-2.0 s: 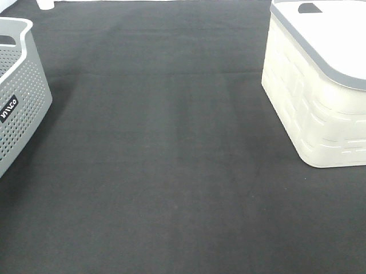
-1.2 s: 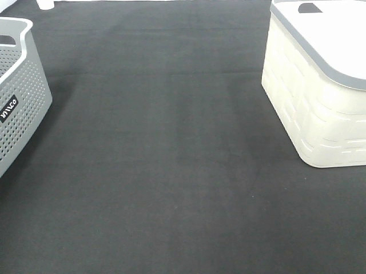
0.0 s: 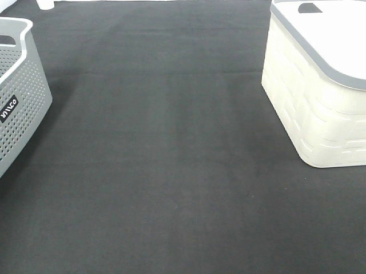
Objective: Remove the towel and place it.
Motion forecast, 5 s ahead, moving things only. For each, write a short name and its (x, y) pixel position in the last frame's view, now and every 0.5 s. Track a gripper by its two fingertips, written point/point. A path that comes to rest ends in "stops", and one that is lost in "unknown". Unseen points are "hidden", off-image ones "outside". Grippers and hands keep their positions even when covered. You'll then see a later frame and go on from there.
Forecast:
grey-purple towel: hidden hidden hidden hidden hidden hidden hidden (21, 18) (124, 29) (159, 42) (166, 42)
right gripper: outside outside outside outside outside outside outside (356, 183)/(360, 180) (305, 68)/(310, 64) (261, 41)/(266, 37) (211, 37)/(222, 30)

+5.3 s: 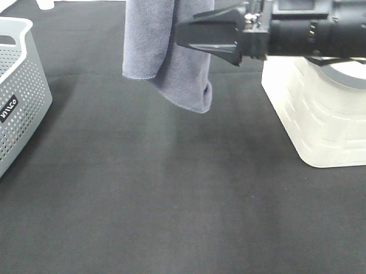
grey-purple towel: (169, 41) (183, 44) (196, 47) (187, 55) (194, 51) (195, 49) (194, 49) (196, 56) (187, 73) (181, 67) (178, 49)
right gripper: (176, 35)/(193, 26) (169, 24)/(184, 19) (172, 36)/(190, 29) (175, 46)/(192, 38) (173, 45)/(192, 39) (166, 53)/(185, 47) (160, 64)/(176, 59) (170, 75)/(179, 71) (214, 87)/(216, 85) (249, 47)/(253, 48) (250, 8)/(255, 9)

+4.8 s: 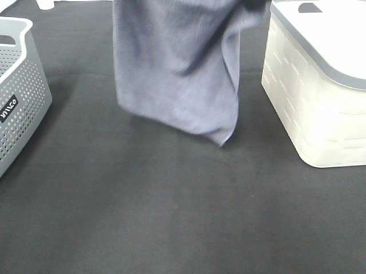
grey-purple towel: (178, 57) (178, 39) (172, 41) (174, 40) (168, 67) (161, 91) (159, 107) (159, 118) (159, 134) (159, 139) (160, 148)
left gripper: outside outside outside outside (83, 81)/(88, 82) (79, 102)/(83, 104) (72, 138)/(76, 140) (59, 153)/(64, 155) (53, 167)/(58, 168) (52, 171)/(57, 172) (49, 170)/(54, 172)
right gripper: (250, 8)/(255, 9) outside outside (209, 17)/(212, 18) (214, 54)/(218, 55) (219, 90)/(223, 92) (220, 113)/(225, 115) (227, 144)/(232, 146) (235, 176)/(240, 178) (232, 181)/(240, 182) (224, 181)/(242, 180)

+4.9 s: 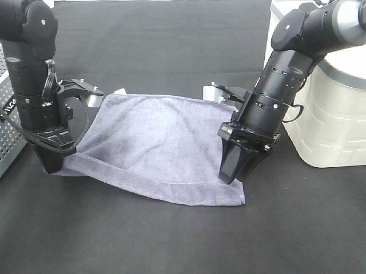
right gripper: (225, 181)/(241, 180) (220, 181)/(246, 180) (219, 180)/(246, 181) (199, 186)/(225, 183) (201, 184)/(230, 180) (204, 186)/(232, 181) (206, 189)/(232, 182) (209, 192)/(233, 184) (228, 217)/(237, 214) (221, 195)/(236, 191) (215, 192)/(234, 186)

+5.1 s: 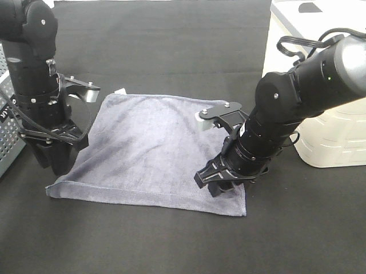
grey-purple towel: (158, 153) (159, 155) (161, 158) (161, 158) (161, 158) (161, 158) (160, 158) (159, 160) (156, 166) stops
left gripper: (44, 166)/(61, 175) (44, 166)/(61, 175) (44, 158)/(61, 166) (44, 149)/(61, 155) (46, 162)/(62, 169) (55, 174)/(68, 180) (55, 180)/(63, 183) (50, 192)/(55, 194) (36, 217)/(41, 219) (26, 213)/(44, 226) (33, 198)/(55, 211)
right gripper: (214, 194)/(233, 188) (226, 211)/(234, 208) (243, 227)/(255, 223) (245, 220)/(264, 213) stops

